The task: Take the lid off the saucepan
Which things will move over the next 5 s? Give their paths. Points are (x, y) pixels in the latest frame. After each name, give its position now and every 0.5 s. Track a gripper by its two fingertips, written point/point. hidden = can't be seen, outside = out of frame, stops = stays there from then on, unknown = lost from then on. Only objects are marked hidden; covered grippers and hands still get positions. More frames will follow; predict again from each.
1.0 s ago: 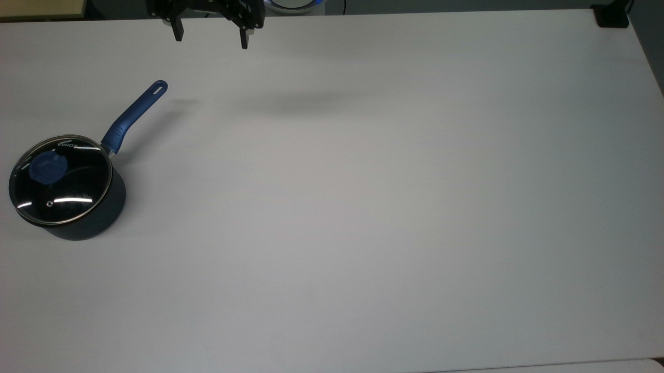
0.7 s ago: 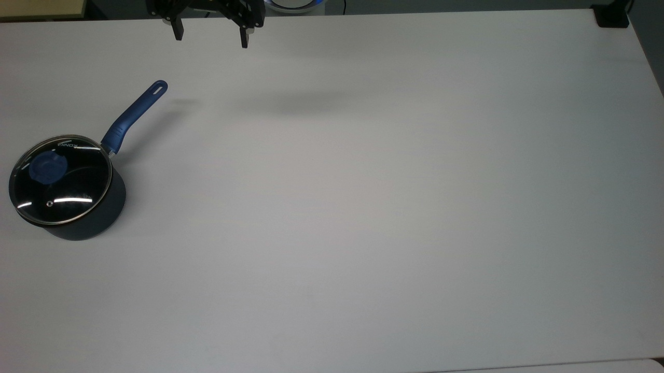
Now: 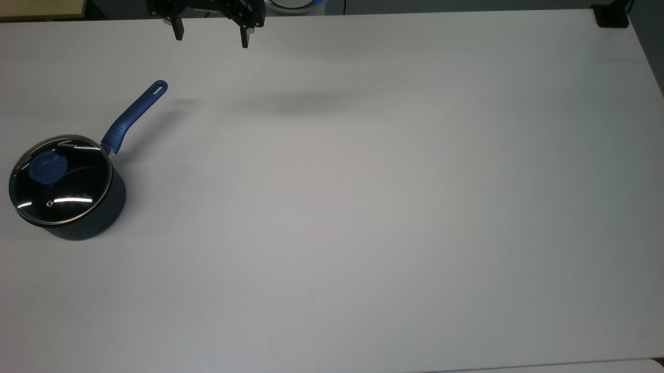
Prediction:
glass lid with blue knob: (59, 179) (59, 179) (59, 179) (59, 179) (59, 179) (55, 178) (105, 143) (231, 117) (279, 136) (284, 151) (286, 151)
gripper: (182, 37)/(242, 44) (139, 36)/(200, 37) (65, 96)/(121, 108) (53, 143)/(82, 174) (45, 153)/(68, 185) (48, 164)/(63, 185) (68, 136)/(87, 157) (238, 98)/(268, 109) (271, 133)/(299, 141) (272, 137)/(311, 147) (258, 107)/(305, 120)

